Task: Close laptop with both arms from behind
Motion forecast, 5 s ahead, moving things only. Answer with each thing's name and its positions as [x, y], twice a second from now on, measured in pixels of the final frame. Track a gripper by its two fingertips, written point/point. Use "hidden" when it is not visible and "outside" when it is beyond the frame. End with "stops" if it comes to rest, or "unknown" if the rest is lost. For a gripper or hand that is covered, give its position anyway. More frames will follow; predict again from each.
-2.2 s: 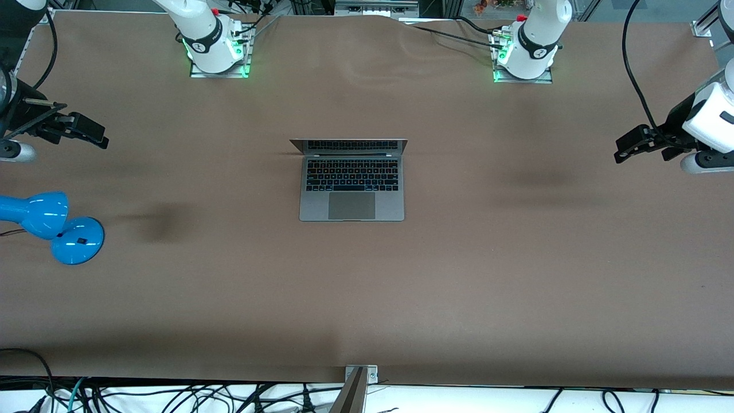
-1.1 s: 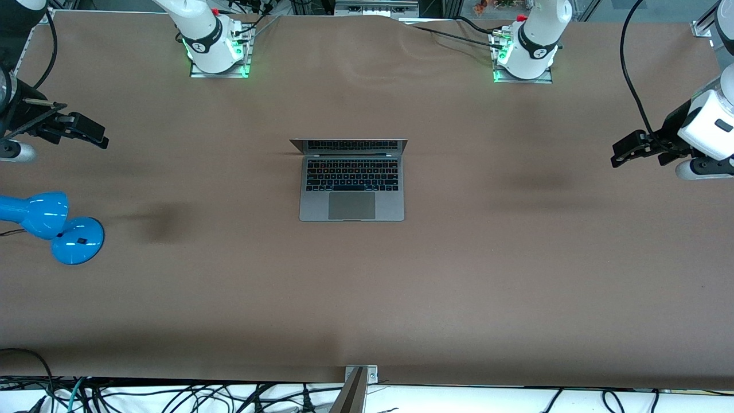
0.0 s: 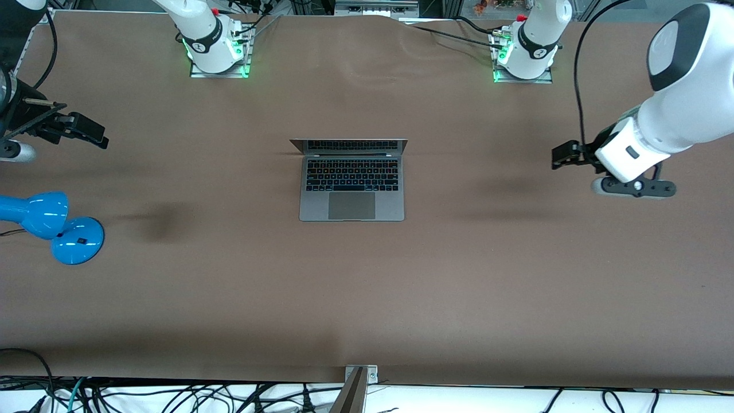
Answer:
robot's left gripper: [554, 165]/[595, 169] [497, 158]/[534, 156] [435, 134]/[472, 128] [392, 123]/[426, 116] [395, 116]/[405, 114] [400, 116]/[401, 116] [400, 122]/[400, 121] [398, 133]/[398, 133] [398, 144]/[398, 144] [401, 158]/[401, 158] [400, 177]/[401, 177]
robot's right gripper: [61, 140]/[104, 144] [61, 140]/[104, 145] [61, 140]/[105, 144] [116, 131]/[159, 129] [184, 119]/[223, 110] [236, 112]/[274, 107] [285, 106]/[307, 104] [302, 109]/[302, 109] [304, 121]/[304, 121] [304, 149]/[304, 149] [305, 176]/[306, 176]

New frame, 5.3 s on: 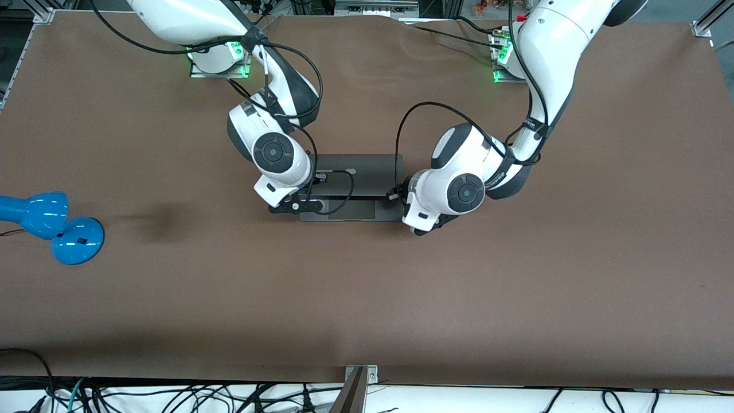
robot's left gripper: [398, 187]/[398, 187] [401, 196]/[401, 196] [400, 204]/[400, 203] [400, 209]/[401, 209] [399, 211]/[402, 209] [402, 230]/[423, 220] [434, 225]/[467, 216] [511, 215]/[549, 212] [577, 180]/[622, 179] [582, 138]/[629, 136] [585, 128]/[629, 129]
robot's right gripper: [306, 183]/[306, 183] [308, 194]/[308, 194] [311, 204]/[311, 204] [314, 207]/[314, 207] [307, 214]/[316, 214] [251, 212]/[284, 214] [193, 211]/[229, 214] [132, 215]/[171, 209] [69, 167]/[116, 163] [47, 132]/[97, 135] [58, 133]/[103, 138]

